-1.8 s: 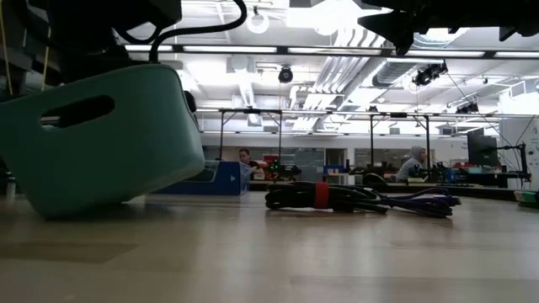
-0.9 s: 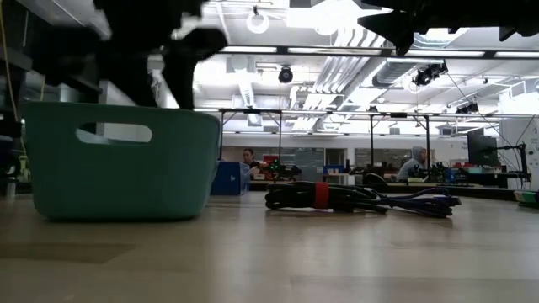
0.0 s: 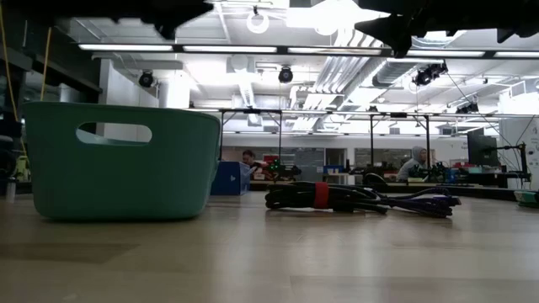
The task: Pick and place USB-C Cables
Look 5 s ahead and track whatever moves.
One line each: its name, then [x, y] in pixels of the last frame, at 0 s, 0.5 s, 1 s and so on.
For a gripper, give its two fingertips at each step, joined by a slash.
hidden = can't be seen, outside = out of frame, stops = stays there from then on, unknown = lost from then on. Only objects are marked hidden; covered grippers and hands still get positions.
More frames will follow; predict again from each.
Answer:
purple cable bundle: [409, 203] [409, 203] [409, 203] [409, 203] [409, 203] [409, 203] [409, 203] [420, 203] [446, 200] [474, 196] [425, 146]
robot's left gripper: [212, 4]/outside [200, 2]/outside [200, 3]/outside [200, 4]/outside [200, 4]/outside [200, 4]/outside [200, 4]/outside [201, 5]/outside [201, 5]/outside [201, 7]/outside [201, 9]/outside
robot's right gripper: [358, 7]/[354, 26] [357, 10]/[354, 29] [359, 6]/[354, 27] [358, 11]/[353, 34] [358, 115]/[369, 124] [374, 177]/[391, 179] [375, 208]/[394, 208] [381, 209]/[396, 208] [399, 211]/[401, 210] [447, 197]/[447, 197] [394, 151]/[394, 152]

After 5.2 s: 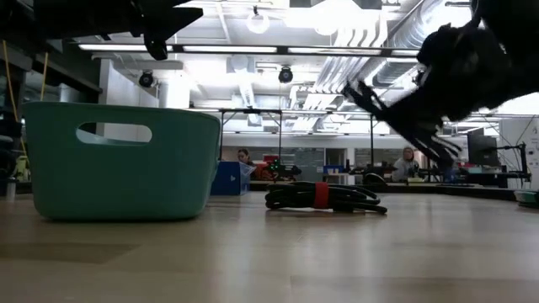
purple cable bundle: [403, 125] [357, 31] [348, 24] [348, 14] [332, 12] [318, 8] stops
robot's left gripper: [201, 9]/outside [201, 9]/outside [201, 9]/outside [235, 29]/[235, 17] [299, 49]/[301, 36] [308, 14]/outside [309, 2]/outside [304, 4]/outside [305, 8]/outside outside [305, 7]/outside
robot's right gripper: [375, 114]/[375, 114] [338, 15]/[337, 15] [326, 12]/[326, 13] outside outside outside outside outside stops

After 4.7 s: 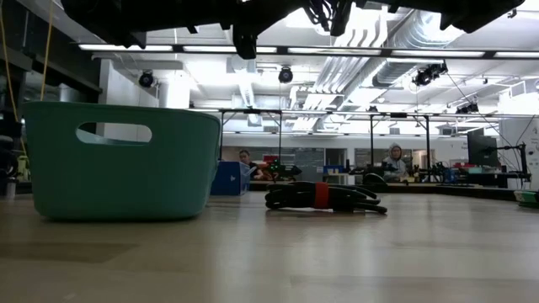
purple cable bundle: [320, 4] [318, 5] [310, 6] [303, 7] [301, 8] [300, 8] [261, 7] [226, 6] [201, 5] [176, 4] [171, 3]
robot's left gripper: outside [305, 9]/outside [322, 2]/outside [332, 13]/outside [332, 8]/[333, 6] [332, 6]/[332, 6] [326, 16]/[326, 16] [235, 4]/[235, 4] outside stops
robot's right gripper: outside outside outside outside outside outside outside outside outside/[345, 15] [373, 49]/[381, 61] outside

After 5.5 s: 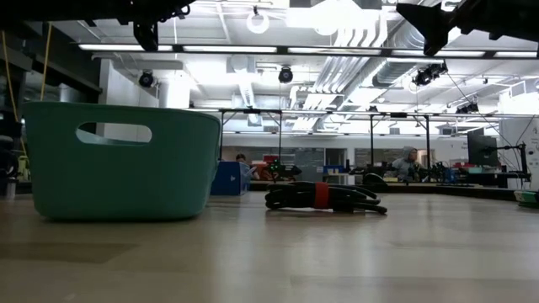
green plastic basket: [120, 161] [120, 161] [120, 161] [120, 161] [120, 161] [120, 161] [129, 156] [133, 153] [132, 153] [134, 160] [135, 162]
purple cable bundle: [171, 3] [178, 8] [184, 7] [172, 27] [159, 85] hidden hidden hidden hidden hidden hidden
robot's left gripper: outside [205, 14]/[205, 14] [211, 8]/[211, 8] [200, 20]/[200, 20] [187, 85]/[187, 85] [157, 152]/[157, 152] [150, 182]/[150, 182] [152, 181]/[146, 183] [156, 179]/[140, 185] [160, 173]/[134, 181] [184, 134]/[160, 139]
robot's right gripper: outside/[397, 8] outside/[397, 8] outside/[395, 17] [401, 14]/[399, 16] [396, 27]/[396, 27] [394, 33]/[394, 33] stops

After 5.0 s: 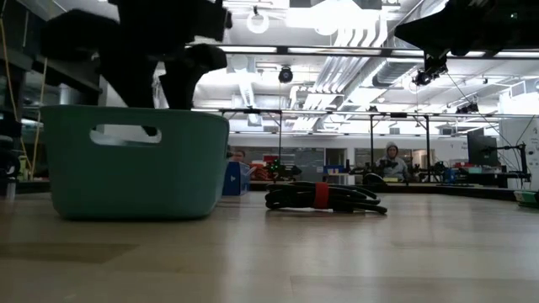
robot's left gripper: [184, 134]/[160, 139] [195, 127]/[171, 127] [187, 162]/[166, 166] [194, 135]/[174, 138] outside [218, 3]/outside [218, 1]/outside [217, 7]/[217, 5] stops
robot's right gripper: [394, 34]/[394, 34] [394, 34]/[394, 34] [394, 35]/[394, 35] [394, 37]/[394, 37] [394, 38]/[394, 38] [394, 36]/[394, 36] [394, 35]/[394, 35] [394, 35]/[394, 35] [394, 36]/[394, 36] [394, 36]/[392, 40] [394, 33]/[388, 55]

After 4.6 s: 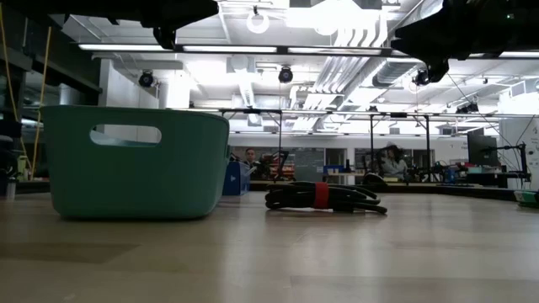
green cable bundle: [531, 199] [531, 199] [531, 199] [531, 199] [531, 199] [531, 199] [532, 199] [534, 197] [530, 197] [519, 199] [512, 200]
robot's right gripper: [394, 36]/[391, 44] [393, 36]/[388, 57] [386, 27]/[393, 44] [404, 52]/[414, 69] [473, 123]/[490, 121] outside outside outside outside outside outside

